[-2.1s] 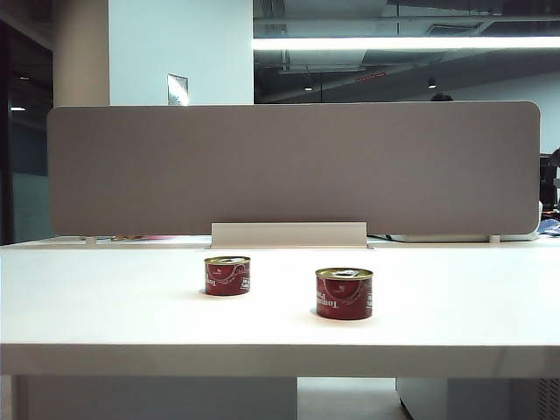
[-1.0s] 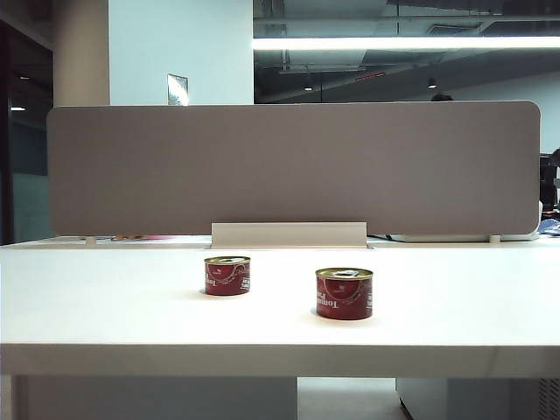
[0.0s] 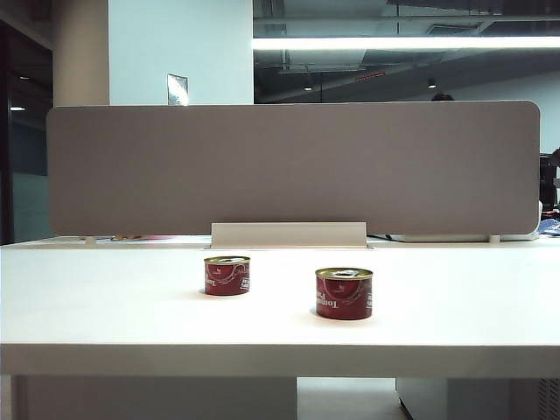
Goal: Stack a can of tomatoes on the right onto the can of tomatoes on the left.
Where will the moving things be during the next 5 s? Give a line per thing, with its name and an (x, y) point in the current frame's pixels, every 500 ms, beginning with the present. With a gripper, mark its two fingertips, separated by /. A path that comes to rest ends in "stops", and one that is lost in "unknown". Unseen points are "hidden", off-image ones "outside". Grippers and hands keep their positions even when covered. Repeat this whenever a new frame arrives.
red tomato can: (344, 293) (344, 293) (344, 293) (344, 293) (344, 293) (344, 293) (345, 293) (345, 293) (327, 244) (296, 202) (260, 209)
robot's right gripper: outside (480, 122)/(480, 122) (359, 167)/(399, 176) (324, 226)/(381, 232) (321, 278)/(380, 274) (312, 289)/(364, 284) (315, 288)/(361, 284) (321, 287)/(356, 284) (305, 237)/(338, 237) (278, 181)/(311, 184) (240, 206)/(272, 208)

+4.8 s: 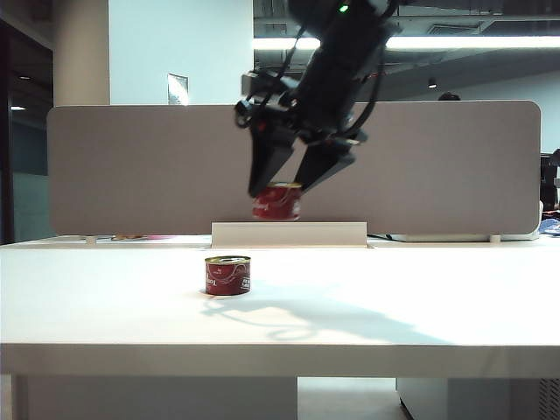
red tomato can: (277, 201) (238, 220) (231, 241) (228, 239) (228, 242) stops
robot's right gripper: (257, 193)/(290, 195) (218, 213)/(251, 214) (210, 234)/(243, 234) (206, 233)/(239, 233) (207, 237)/(241, 237) (204, 239)/(244, 238) (192, 227)/(243, 228) (210, 148)/(256, 152) (370, 91)/(370, 91) (466, 60)/(466, 60) (519, 49)/(520, 49)

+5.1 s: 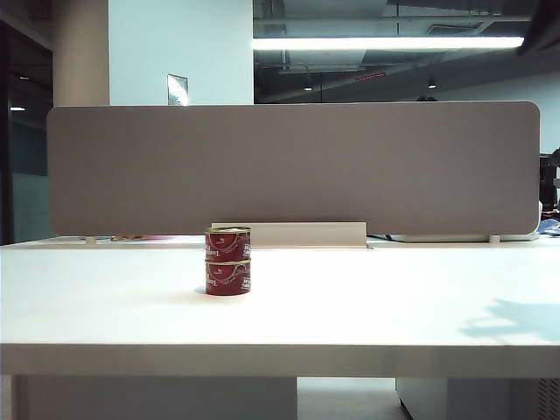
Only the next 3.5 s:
robot's right gripper: (532, 47)/(532, 47) outside outside outside outside outside stops

